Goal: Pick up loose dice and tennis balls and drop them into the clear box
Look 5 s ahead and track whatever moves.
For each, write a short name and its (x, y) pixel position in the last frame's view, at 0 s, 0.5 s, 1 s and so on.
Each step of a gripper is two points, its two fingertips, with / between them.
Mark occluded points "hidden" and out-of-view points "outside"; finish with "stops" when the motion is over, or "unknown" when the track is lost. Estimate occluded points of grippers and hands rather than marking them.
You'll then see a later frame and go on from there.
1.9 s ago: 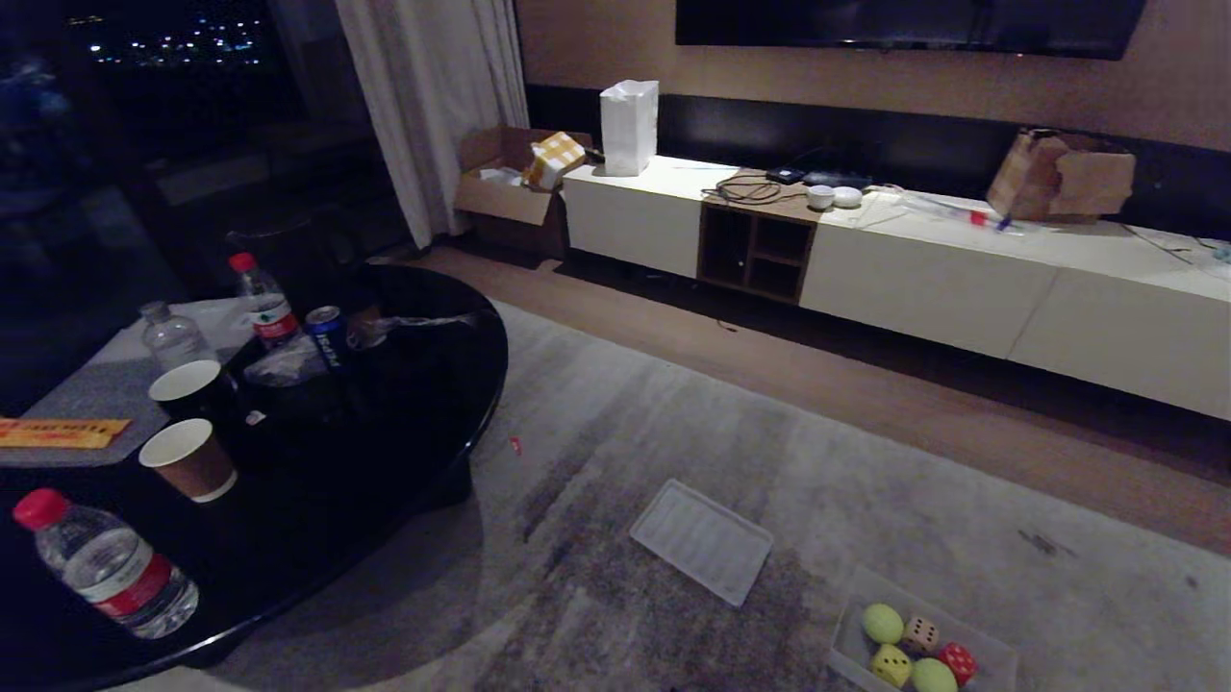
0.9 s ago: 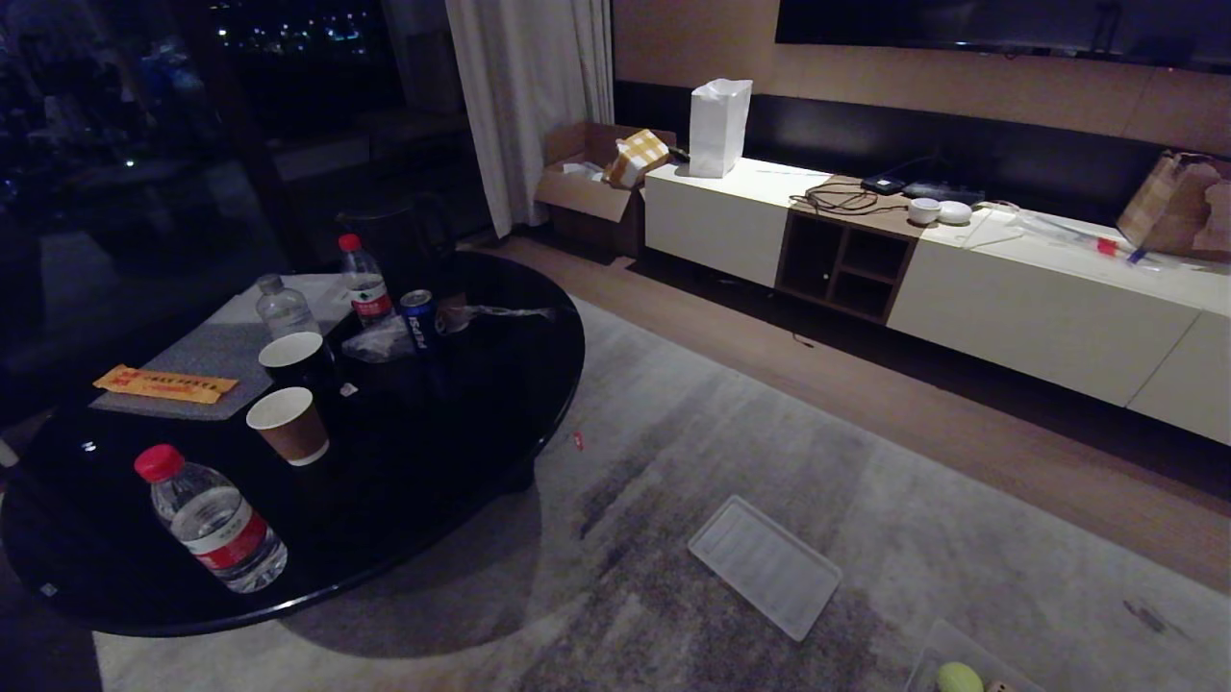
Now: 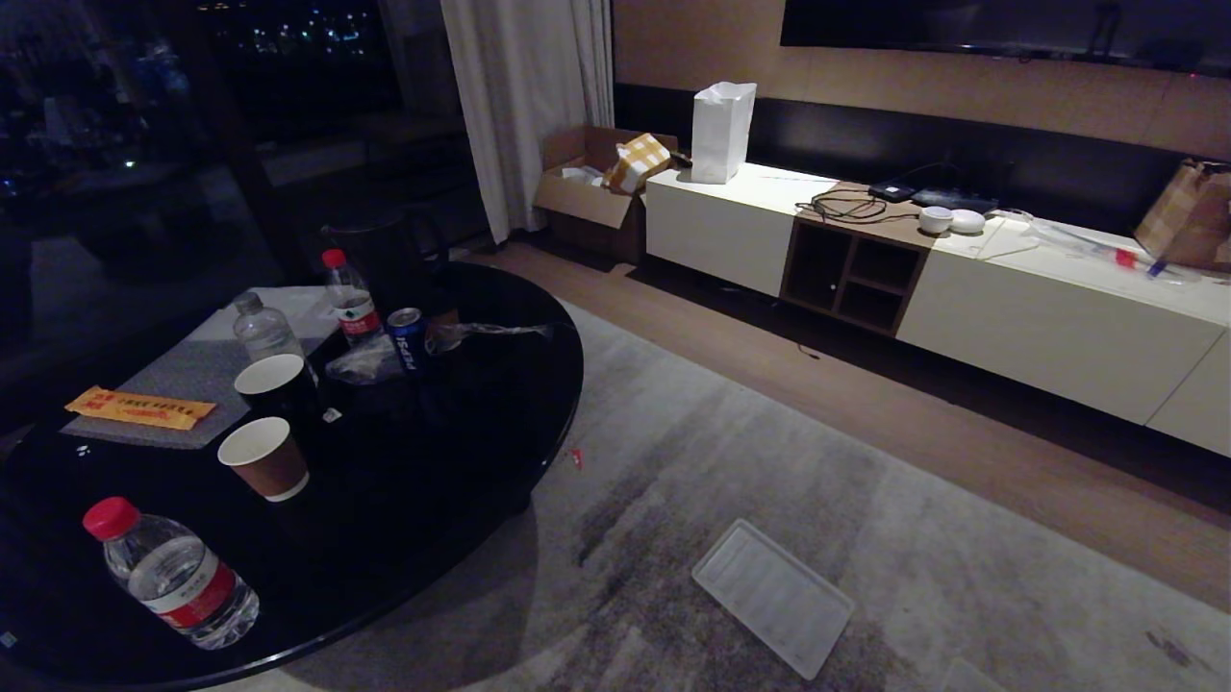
clear plastic lid: (773, 596) (774, 572) (775, 547) (778, 520) (781, 492) (787, 467) (794, 441) (803, 416) (814, 390) (825, 372) (829, 365)

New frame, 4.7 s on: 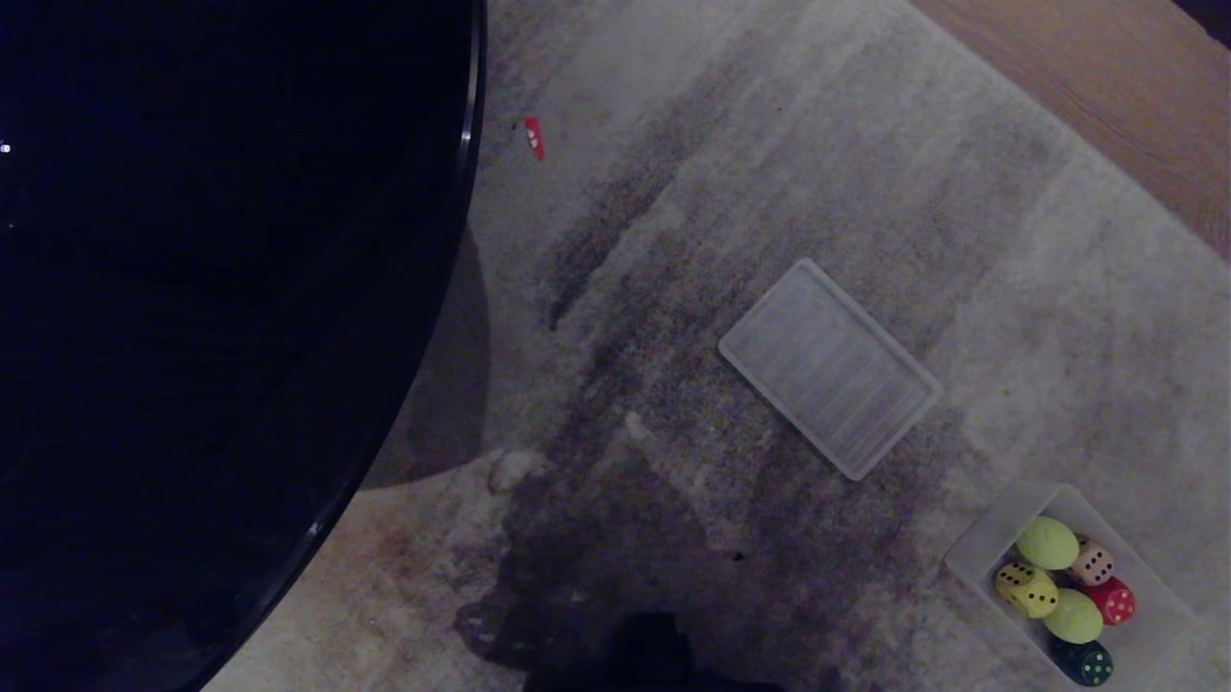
clear plastic lid: (829, 367) (827, 343) (823, 302) (828, 291) (841, 272) (858, 247) (871, 229) stops
robot's right gripper: outside outside outside outside outside outside outside outside (1145, 490)/(1147, 491) (995, 369)/(1015, 379) (944, 334)/(994, 366)

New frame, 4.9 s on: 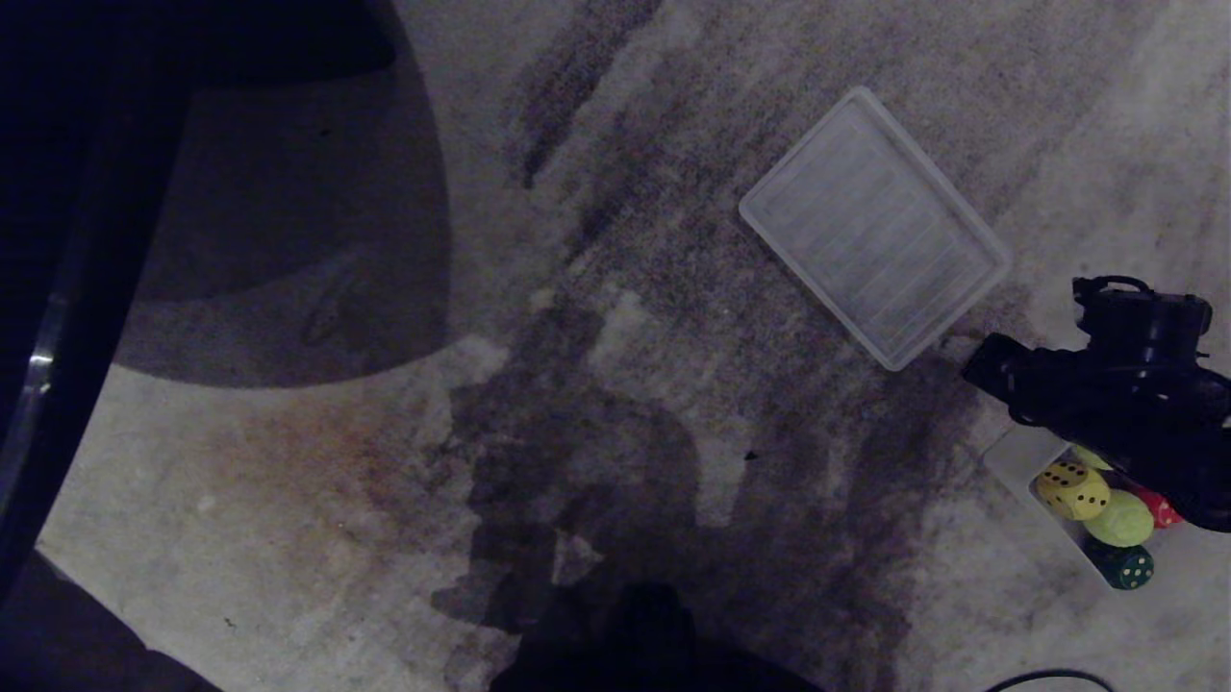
clear plastic lid: (871, 229) (862, 216) (860, 213) (861, 215) (858, 229) (867, 264) (924, 354) (1019, 561) (1039, 628) (1039, 656) (1039, 656)
robot's right gripper: (951, 348)/(998, 374) (939, 308)/(994, 348) (941, 295)/(1001, 340) (936, 291)/(984, 329) (946, 321)/(948, 322) (965, 330)/(967, 331) (1067, 394)/(1070, 395) outside outside outside outside

